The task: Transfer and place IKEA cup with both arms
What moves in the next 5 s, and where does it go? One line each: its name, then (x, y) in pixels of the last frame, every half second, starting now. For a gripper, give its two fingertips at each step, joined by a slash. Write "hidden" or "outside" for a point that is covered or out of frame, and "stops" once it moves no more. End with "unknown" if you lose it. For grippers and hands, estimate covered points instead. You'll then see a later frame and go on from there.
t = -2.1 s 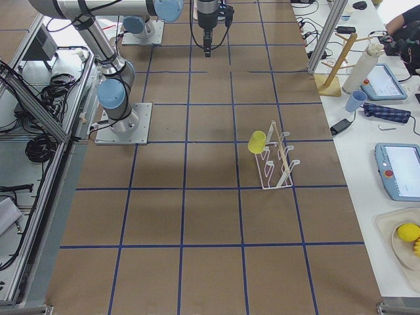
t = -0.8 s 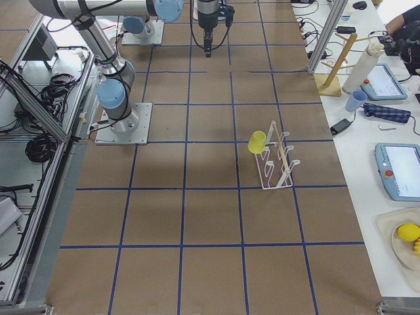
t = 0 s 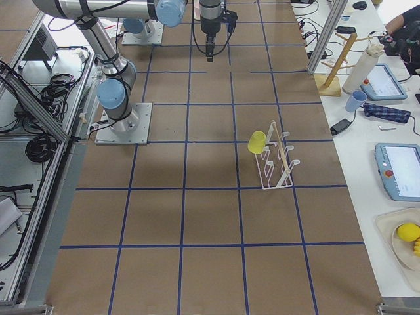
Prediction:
yellow plastic cup: (257, 142) (257, 142) (257, 142) (257, 142) (257, 142) (257, 142) (257, 142) (257, 142) (256, 142) (256, 139) (256, 134)
robot's right gripper: (212, 47)/(210, 61) (221, 67)/(220, 82) (237, 93)/(240, 109) (247, 116)/(254, 132) (251, 125)/(258, 141) (253, 128)/(260, 144) (255, 129)/(263, 145) (256, 131)/(264, 146) (256, 132)/(263, 146) (257, 134)/(262, 145) (257, 127)/(263, 138)

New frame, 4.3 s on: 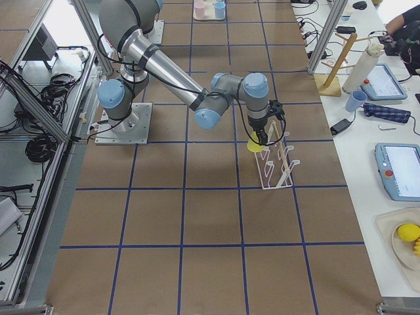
yellow plastic cup: (256, 141) (256, 136) (255, 131) (249, 114) (237, 83) (227, 47) (220, 14) hidden hidden hidden hidden
robot's left gripper: outside outside outside outside outside outside outside outside outside (219, 2)/outside (216, 2)/outside
robot's right gripper: (257, 134)/(262, 145) (257, 130)/(262, 141) (259, 125)/(265, 136) (249, 108)/(255, 119) (240, 73)/(243, 85) (229, 38)/(228, 49) (224, 5)/(222, 19) outside stops

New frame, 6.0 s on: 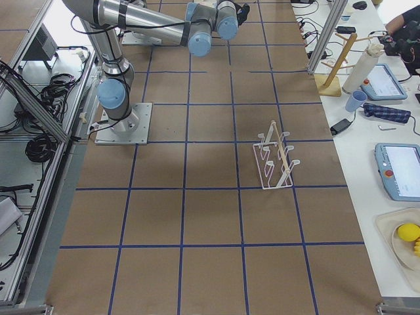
robot's right gripper: outside outside outside outside/(223, 4) (245, 1)/(234, 19) (241, 28)/(229, 45) (229, 46)/(219, 62) (218, 52)/(212, 64) (215, 50)/(213, 62) (213, 51)/(211, 64) (211, 50)/(207, 64)

